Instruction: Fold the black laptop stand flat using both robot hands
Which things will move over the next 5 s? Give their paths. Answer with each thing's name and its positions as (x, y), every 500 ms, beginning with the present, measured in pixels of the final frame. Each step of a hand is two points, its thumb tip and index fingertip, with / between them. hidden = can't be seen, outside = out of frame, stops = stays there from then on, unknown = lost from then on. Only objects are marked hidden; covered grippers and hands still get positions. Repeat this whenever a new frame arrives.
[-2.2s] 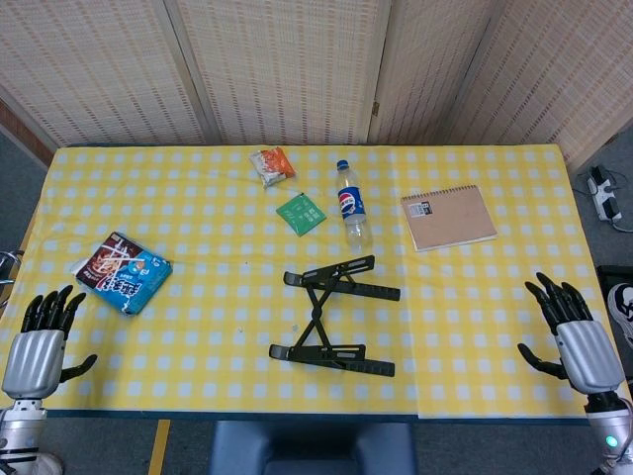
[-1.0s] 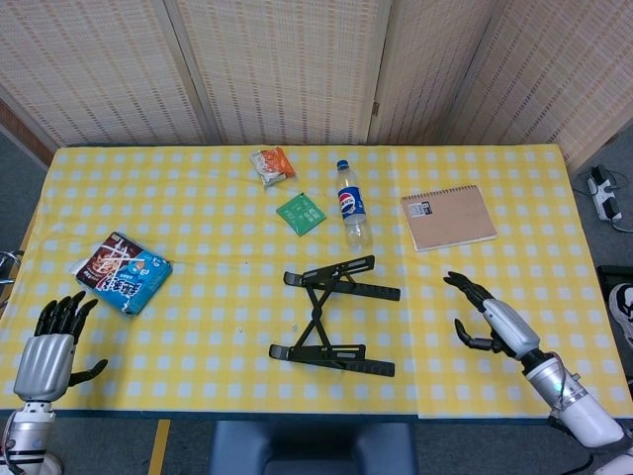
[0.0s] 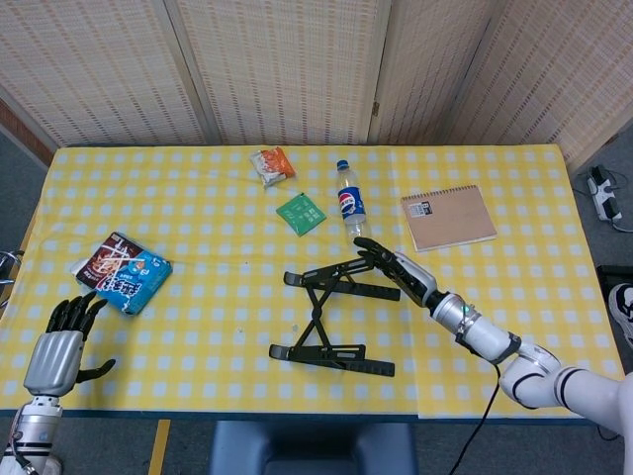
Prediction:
black folding laptop stand: (331, 318) (307, 329) (287, 337) (279, 344) (276, 350) (275, 352) (275, 352) (274, 352) (273, 346) (269, 337) (266, 332)
left robot hand: (114, 360)/(106, 301) (110, 357)/(100, 296) (109, 352)/(100, 291) (144, 343)/(144, 280) (193, 342)/(206, 281) (219, 344)/(235, 297) (229, 336)/(243, 299) (231, 336)/(246, 299) (226, 331)/(241, 294) (217, 324)/(231, 286) (212, 321)/(223, 285)
right robot hand: (374, 262)/(357, 252) (340, 252)/(305, 266) (301, 259)/(262, 279) (285, 267)/(245, 287) (277, 274)/(237, 293) (269, 278)/(233, 296) (269, 279)/(233, 296) (269, 278)/(234, 295) (274, 276)/(242, 291) (287, 284)/(255, 285) (312, 337)/(283, 286)

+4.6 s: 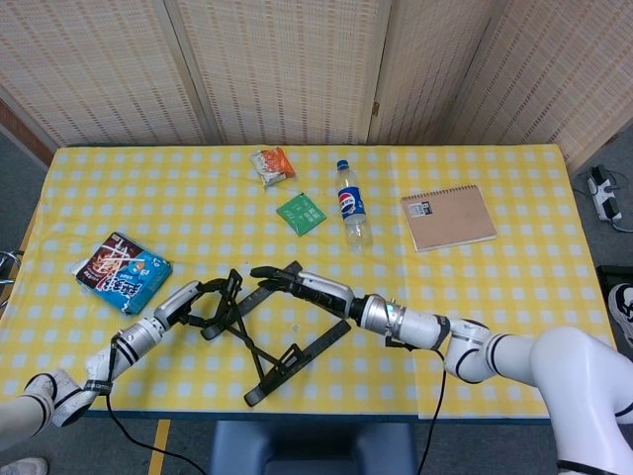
black folding laptop stand: (268, 335) (265, 331) (263, 326) (262, 323) (261, 316) (267, 314) (267, 317) (266, 320) stops
left robot hand: (215, 323)/(228, 285) (212, 321)/(222, 285) (211, 320)/(219, 284) (211, 320)/(218, 285) (209, 323)/(215, 287) (213, 329)/(220, 291) (209, 329)/(217, 290) (204, 327)/(213, 290) (210, 330)/(220, 295) (213, 334)/(224, 298) (215, 337)/(226, 301)
right robot hand: (290, 287)/(258, 284) (318, 349)/(290, 286) (304, 365)/(279, 300) (289, 375)/(267, 309) (293, 355)/(266, 289) (302, 351)/(273, 287) (301, 372)/(267, 307) (298, 392)/(259, 327) (296, 394)/(258, 329) stops

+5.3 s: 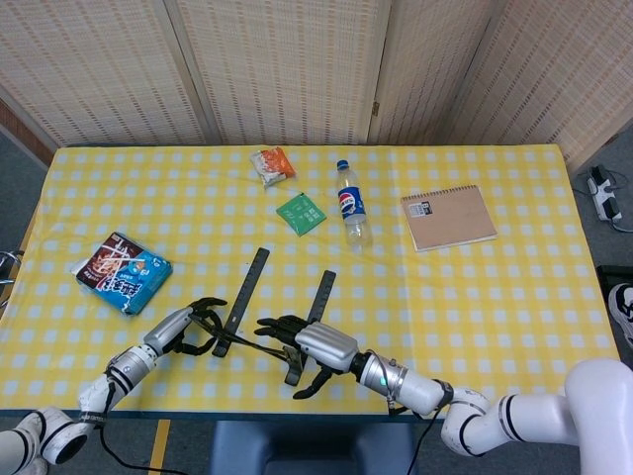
black folding laptop stand: (268, 324) (268, 325) (269, 325) (271, 326) (273, 327) (274, 328) (277, 331) stops
left robot hand: (216, 337)/(228, 303) (217, 341)/(228, 310) (217, 344)/(228, 308) (215, 345)/(228, 309) (215, 345)/(228, 309) (216, 344)/(229, 307) (223, 336)/(239, 295) (234, 327)/(250, 287) (219, 323)/(232, 281) (199, 311)/(209, 266) (178, 291)/(185, 248)
right robot hand: (293, 397)/(254, 332) (294, 398)/(255, 333) (292, 404)/(261, 334) (300, 398)/(272, 334) (307, 395)/(277, 341) (312, 392)/(281, 337) (331, 387)/(298, 307) (351, 371)/(324, 279) (348, 383)/(323, 303) (333, 394)/(307, 319) (310, 394)/(284, 320)

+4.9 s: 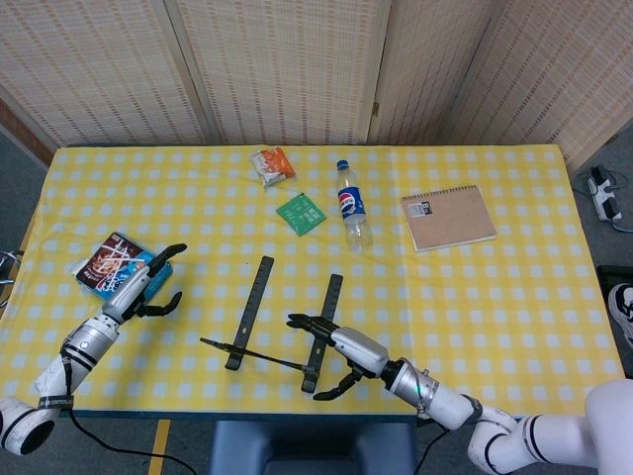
left robot hand: (181, 292)/(186, 247) (166, 288)/(181, 251) (169, 291)/(185, 254) (175, 287)/(192, 251) (208, 299)/(228, 247) (234, 293)/(262, 246) (253, 292)/(286, 250) (254, 293)/(288, 251) (253, 295)/(285, 251) (254, 298)/(286, 255) (259, 306)/(292, 261)
right robot hand: (314, 398)/(287, 324) (298, 378)/(275, 306) (320, 353)/(307, 280) (379, 335)/(384, 254) (371, 359)/(340, 298) (347, 356)/(320, 321) (339, 349)/(315, 324) (336, 351)/(311, 328) (326, 350)/(302, 330) (319, 350)/(295, 330) (311, 348)/(287, 329)

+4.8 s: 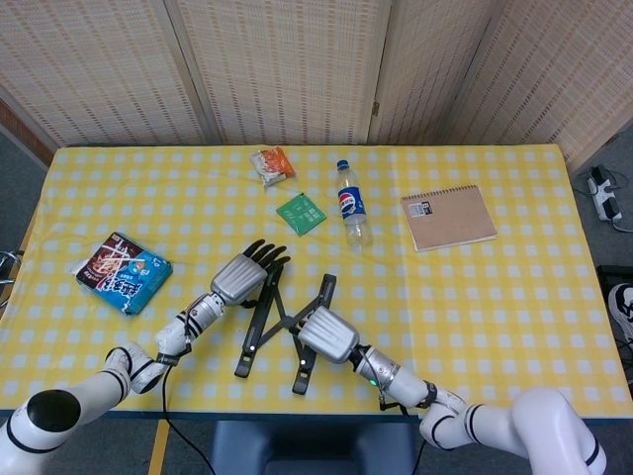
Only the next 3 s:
left robot hand: (257, 303)/(290, 259) (262, 310)/(295, 264) (238, 299)/(262, 245) (226, 297)/(244, 241) (220, 296)/(237, 241) (218, 296)/(234, 240) (215, 294)/(231, 237)
right robot hand: (314, 348)/(290, 330) (308, 347)/(282, 329) (302, 358)/(256, 335) (302, 361)/(252, 339) (300, 360)/(250, 339) (298, 359)/(256, 340) (299, 351)/(261, 330)

